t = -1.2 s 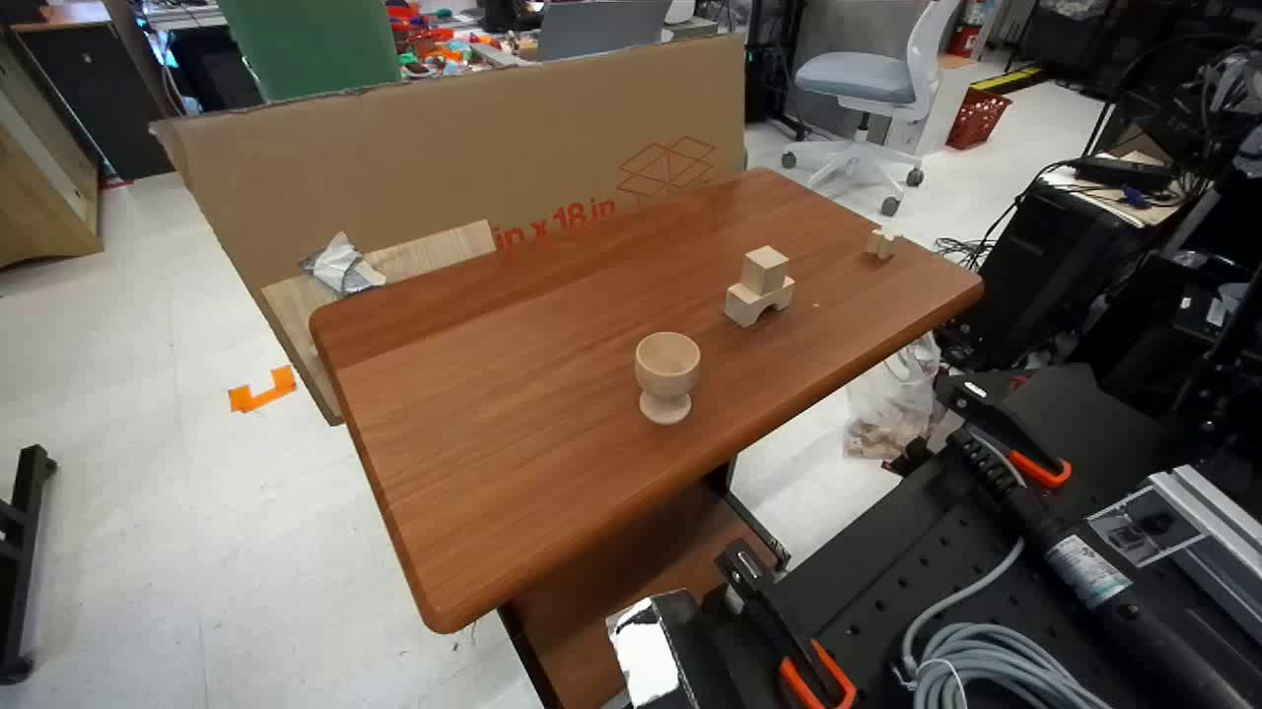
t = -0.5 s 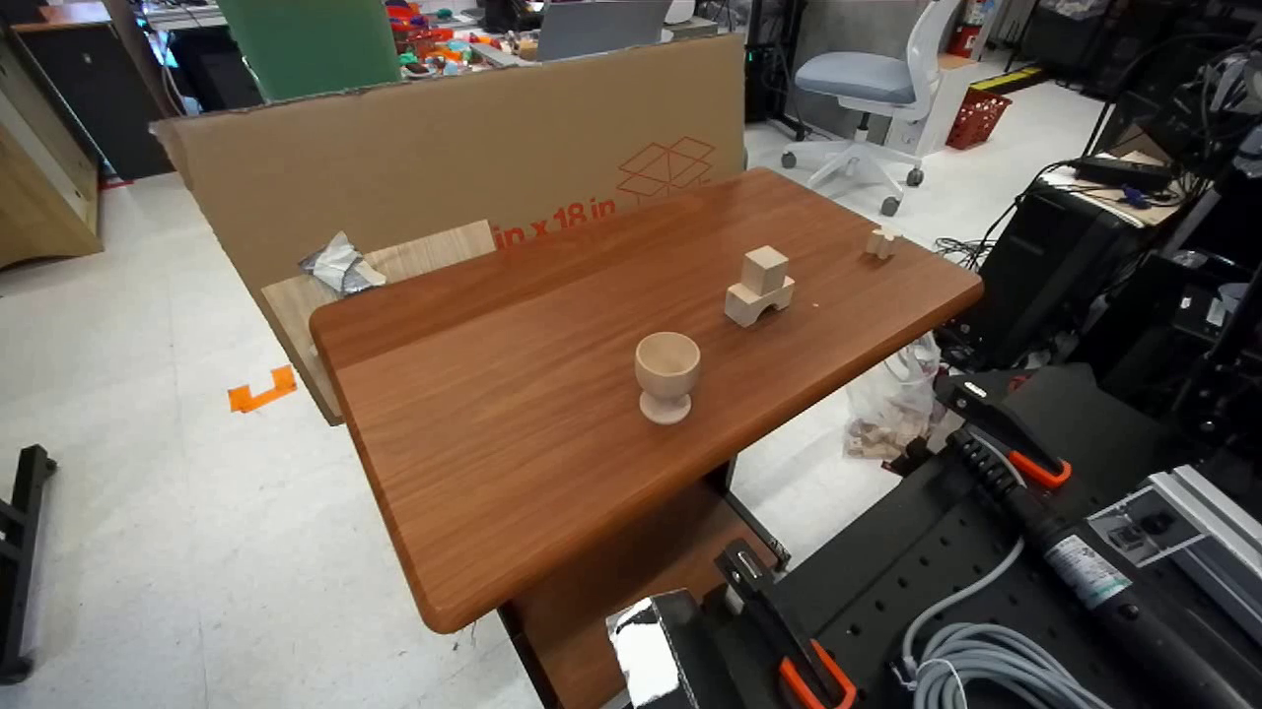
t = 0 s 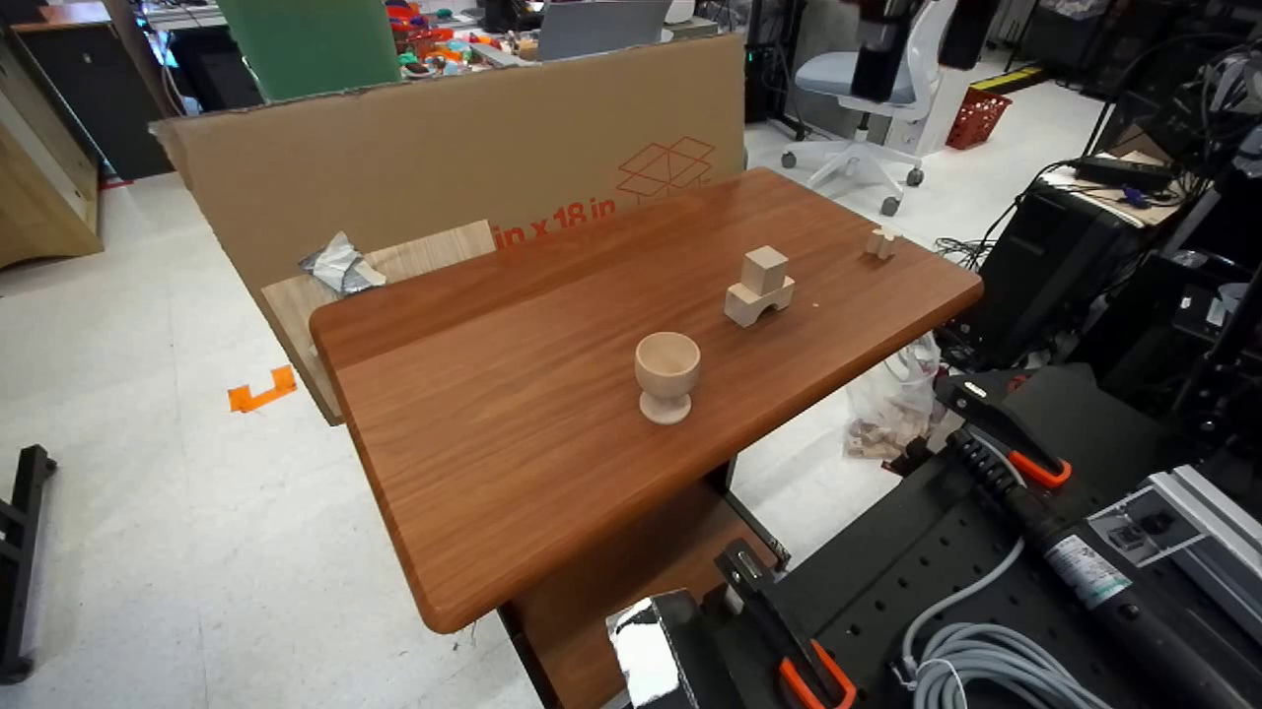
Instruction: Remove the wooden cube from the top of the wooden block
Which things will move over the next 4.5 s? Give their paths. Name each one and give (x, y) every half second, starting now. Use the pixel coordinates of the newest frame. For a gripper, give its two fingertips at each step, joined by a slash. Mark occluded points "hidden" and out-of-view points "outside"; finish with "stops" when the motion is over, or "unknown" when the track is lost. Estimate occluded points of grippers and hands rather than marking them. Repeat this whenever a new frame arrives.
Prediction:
wooden cube: (765, 270) (765, 270) (765, 270) (765, 270) (765, 270) (755, 268) (745, 230) (749, 185) (765, 225) (754, 241)
gripper: (952, 71)/(873, 102) (889, 173)/(814, 208) (857, 211)/(783, 244) (836, 230)/(763, 262) (822, 247)/(755, 277) (782, 273)/(756, 286) (746, 223)/(721, 234) (767, 187)/(743, 196) (784, 242)/(761, 251) (776, 240)/(732, 257)

